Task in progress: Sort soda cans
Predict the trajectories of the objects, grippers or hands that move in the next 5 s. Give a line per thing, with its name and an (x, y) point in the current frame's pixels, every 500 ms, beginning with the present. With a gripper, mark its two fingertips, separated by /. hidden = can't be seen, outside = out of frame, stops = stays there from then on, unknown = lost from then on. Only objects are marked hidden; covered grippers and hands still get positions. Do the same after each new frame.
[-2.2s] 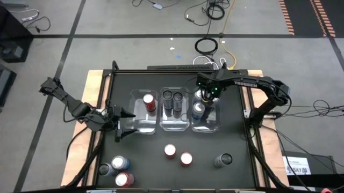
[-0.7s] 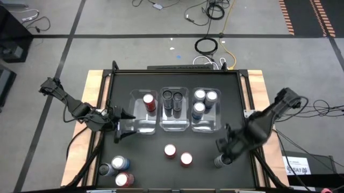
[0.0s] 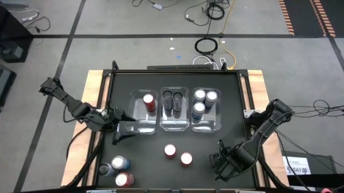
gray can with black top: hidden hidden hidden hidden (189, 117) (178, 111) (178, 109) (177, 107) (178, 107) (181, 106) (181, 106)
robot's left gripper: (136, 121)/(136, 135) (136, 122)/(136, 136) (136, 122)/(135, 136) (136, 122)/(135, 136) (136, 117)/(137, 131) stops
robot's right gripper: (219, 158)/(233, 155) (220, 159)/(234, 156) (221, 160)/(231, 159) (217, 154)/(227, 153) (195, 120)/(203, 115) (181, 109)/(187, 102) (177, 112)/(182, 105) (178, 107)/(183, 100) (178, 109)/(184, 99) (177, 105)/(185, 95) (179, 128)/(187, 117)

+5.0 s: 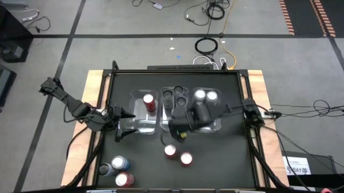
red soda can: (170, 151) (170, 151) (170, 151) (170, 151) hidden hidden hidden hidden hidden hidden (144, 120)
robot's left gripper: (136, 117)/(137, 131) (144, 122)/(146, 137) (161, 123)/(165, 140) (177, 137)/(177, 153) (173, 144)/(173, 160) (174, 144)/(175, 160) (173, 140)/(176, 155) (171, 142)/(174, 157) (171, 145)/(173, 156) (160, 140)/(165, 151) (140, 114)/(147, 125)
robot's right gripper: (179, 128)/(187, 117) (191, 154)/(197, 141) (217, 162)/(222, 150) (219, 168)/(223, 157) (220, 169)/(223, 158) (219, 169)/(222, 158) (219, 169)/(222, 159) (219, 170)/(222, 159) (219, 170)/(222, 159) (219, 169)/(221, 158) (216, 166)/(219, 155)

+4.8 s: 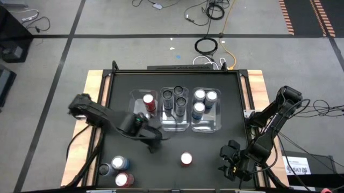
red soda can: hidden (138, 114) (136, 107) (138, 102) (139, 100) stops
robot's left gripper: (151, 128)/(157, 139) (133, 105)/(139, 116) (135, 99)/(137, 109) (138, 93)/(140, 102) (139, 92)/(141, 101) (135, 90)/(140, 101) (146, 98)/(152, 106) (181, 131)/(185, 146) (190, 143)/(194, 159) (191, 143)/(194, 159) (190, 150)/(191, 166)
robot's right gripper: (218, 168)/(221, 157) (211, 162)/(216, 153) (204, 154)/(212, 149) (199, 150)/(206, 147) (197, 148)/(205, 145) (197, 149)/(205, 144) (198, 151)/(204, 143) (204, 161)/(207, 151) (206, 164)/(209, 153) stops

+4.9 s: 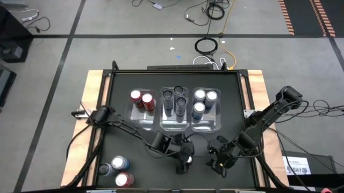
red soda can: (186, 159) (186, 159) hidden (184, 157) (174, 145) (155, 123) (139, 111) (135, 106) stops
robot's left gripper: (190, 148)/(192, 165) (186, 150)/(188, 166) (186, 152)/(187, 165) (185, 153)/(187, 165) (177, 138)/(180, 151) (152, 113)/(156, 126) (136, 106)/(139, 117) (130, 101)/(137, 107) (130, 101)/(137, 107) (129, 101)/(138, 107) (131, 101)/(140, 108)
robot's right gripper: (206, 164)/(209, 154) (206, 164)/(209, 154) (205, 164)/(208, 154) (205, 164)/(208, 153) (205, 164)/(208, 153) (201, 160)/(205, 150) (193, 149)/(200, 143) (189, 140)/(196, 136) (189, 140)/(195, 135) (189, 142)/(195, 136) (189, 143)/(195, 137)

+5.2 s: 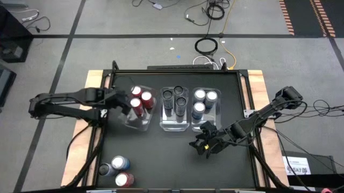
red soda can: (137, 107) (137, 107) (142, 108) (145, 109) (145, 109) (146, 109) (146, 109) (144, 109) (141, 107) stops
clear plastic bin: (139, 108) (139, 108) (143, 108) stops
robot's left gripper: (121, 98)/(131, 105) (112, 99)/(124, 105) (121, 107)/(131, 114) (117, 101)/(128, 107) (136, 99)/(145, 105) (147, 105)/(157, 111) (149, 108)/(159, 115) (144, 109)/(154, 116) (139, 108)/(150, 116) (136, 107)/(147, 114) (116, 133)/(129, 139)
robot's right gripper: (189, 143)/(195, 137) (189, 143)/(195, 137) (189, 143)/(195, 137) (189, 143)/(195, 137) (189, 144)/(195, 138) (189, 144)/(195, 138) (189, 145)/(195, 138) (189, 145)/(195, 138) (189, 145)/(195, 138) (190, 145)/(195, 138) (192, 151)/(196, 142)

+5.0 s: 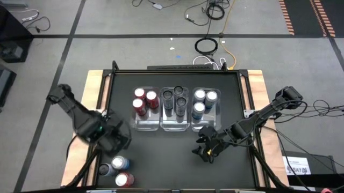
blue and silver can: (120, 163) (120, 163) (120, 163) (120, 163) (120, 163) (120, 162) (120, 162) (132, 157) (152, 148) (164, 144) hidden
robot's left gripper: (116, 133)/(129, 139) (115, 148)/(126, 156) (114, 150)/(125, 160) (115, 151)/(124, 163) (116, 152)/(125, 164) (114, 154)/(123, 165) (112, 157)/(120, 168) (121, 150)/(127, 159) (146, 138)/(152, 148) (166, 137)/(170, 148) (170, 134)/(175, 145)
robot's right gripper: (192, 151)/(196, 142) (195, 156)/(198, 146) (194, 155)/(198, 146) (194, 155)/(198, 146) (194, 155)/(198, 146) (194, 155)/(198, 146) (194, 155)/(198, 146) (194, 155)/(198, 146) (196, 157)/(201, 148) (205, 160)/(210, 152) (207, 163)/(212, 154)

